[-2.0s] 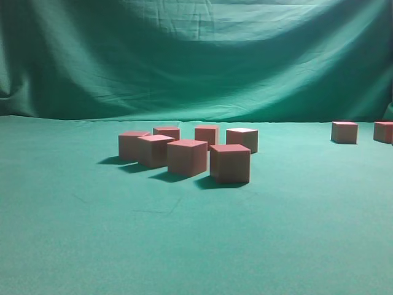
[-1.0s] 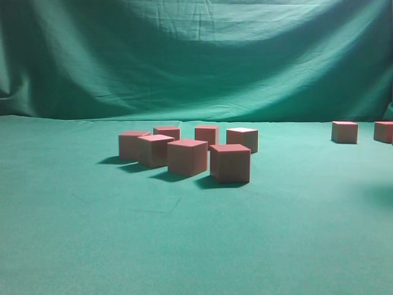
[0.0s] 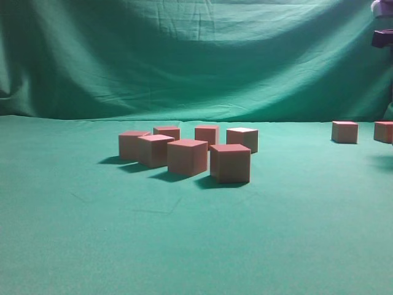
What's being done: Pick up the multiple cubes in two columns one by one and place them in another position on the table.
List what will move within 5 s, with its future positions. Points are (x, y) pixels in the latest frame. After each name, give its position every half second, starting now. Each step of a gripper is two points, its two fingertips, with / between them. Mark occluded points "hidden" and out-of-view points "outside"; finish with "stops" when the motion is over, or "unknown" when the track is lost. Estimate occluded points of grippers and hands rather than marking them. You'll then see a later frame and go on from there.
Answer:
pink cube with dark mark: hidden hidden hidden hidden hidden hidden (207, 106) (233, 142) (226, 160) (228, 165) (230, 167)
black robot gripper: outside outside (392, 133)/(392, 131) (388, 84)/(392, 81) outside outside (192, 126)/(231, 125) (219, 166)/(253, 154) (215, 182)/(247, 169) (219, 188)/(248, 173) (222, 190)/(252, 173)

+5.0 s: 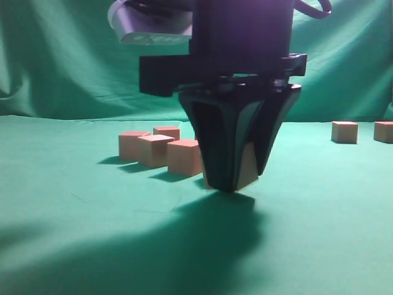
pink cube with dark mark: (230, 166) (232, 180) stops
pink cube: (345, 132) (345, 132) (345, 132) (345, 132) (345, 132) (345, 132) (339, 113) (326, 66) (313, 19) hidden hidden
black robot gripper: (222, 189)/(251, 173) (222, 195)/(265, 171) outside outside outside (344, 72)/(385, 70) (319, 93)/(364, 92) (309, 57)/(346, 56) (299, 21)/(328, 20) outside outside

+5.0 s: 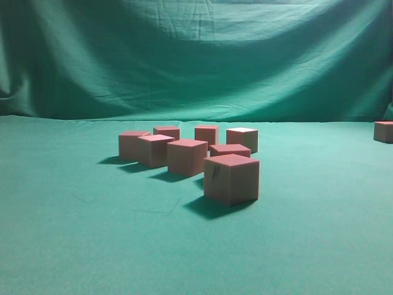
pink cube: hidden (97, 0) (120, 80) (144, 140) (153, 167) (156, 187) stops
black robot gripper: outside outside (88, 107)/(134, 100) (117, 163)/(156, 153) (127, 192)/(163, 177) (132, 212)/(167, 195) (99, 164)/(165, 135) outside outside outside outside

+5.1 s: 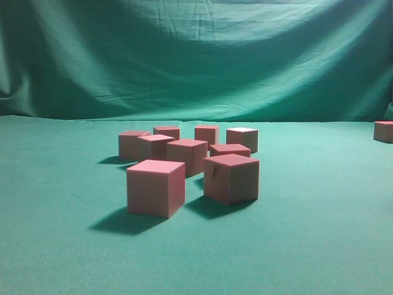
pink cube: (386, 132) (387, 125) (388, 119) (389, 113) hidden hidden hidden (69, 49) (83, 115) (92, 165) (90, 178)
black robot gripper: outside outside outside (376, 122)/(392, 120) outside outside outside (35, 63)/(104, 72) (57, 134)/(113, 128) (71, 187)/(117, 171) (61, 202)/(121, 179)

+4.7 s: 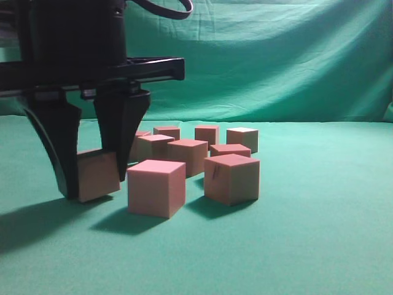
black robot gripper: (71, 197)/(115, 180) (54, 205)/(125, 178) (39, 152)/(128, 127) (9, 3)/(100, 1) outside outside outside outside outside outside outside

